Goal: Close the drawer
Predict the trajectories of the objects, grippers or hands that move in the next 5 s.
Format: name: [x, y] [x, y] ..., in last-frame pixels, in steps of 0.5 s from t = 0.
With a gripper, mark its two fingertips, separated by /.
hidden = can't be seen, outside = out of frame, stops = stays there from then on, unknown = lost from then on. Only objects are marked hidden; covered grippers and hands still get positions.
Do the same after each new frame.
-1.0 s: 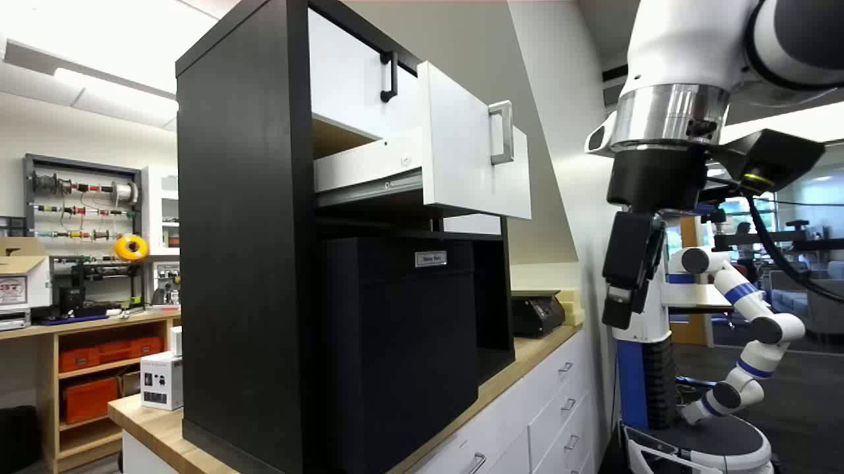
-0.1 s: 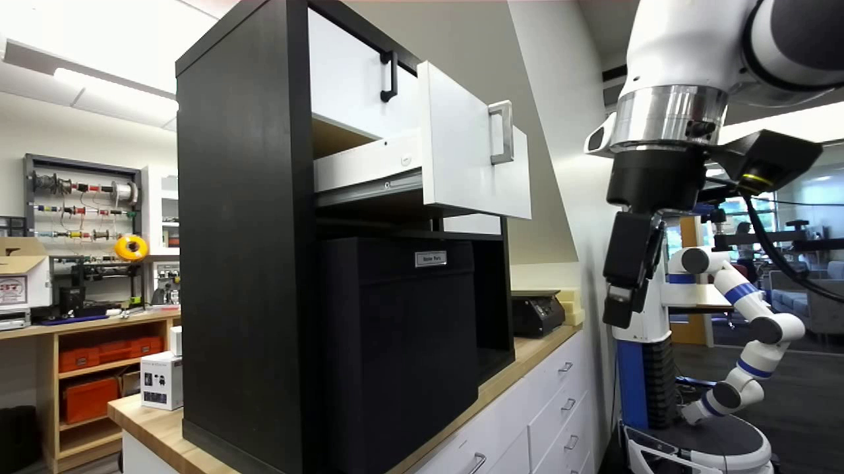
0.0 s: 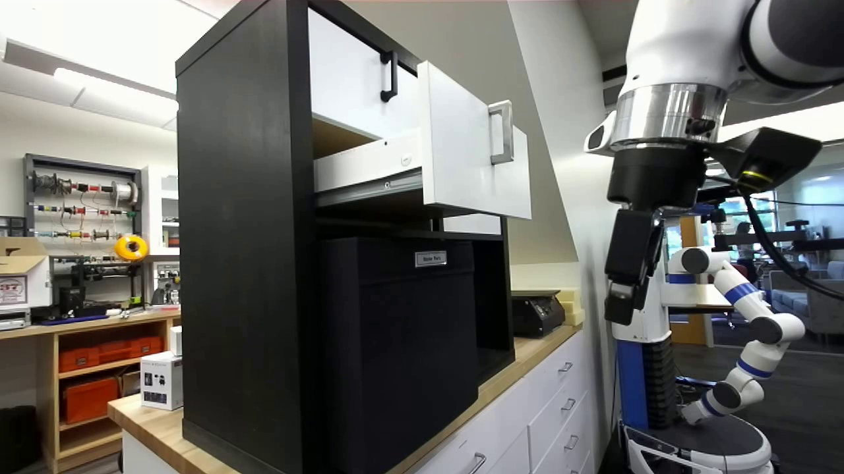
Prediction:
white drawer with silver handle: [446, 150] [446, 150] [446, 150] [446, 150] [446, 150] [446, 150] [445, 150] [440, 152] [415, 161] [390, 170] [373, 176]
gripper: [630, 306]/[617, 320] [636, 254]/[625, 261] [620, 187]/[605, 186] [593, 153]/[572, 145] [560, 137]/[535, 126] [526, 148]/[503, 140] [511, 152]/[502, 149] [505, 152]/[501, 151] [471, 161]/[467, 160] [426, 171]/[422, 170] [398, 179]/[393, 179]

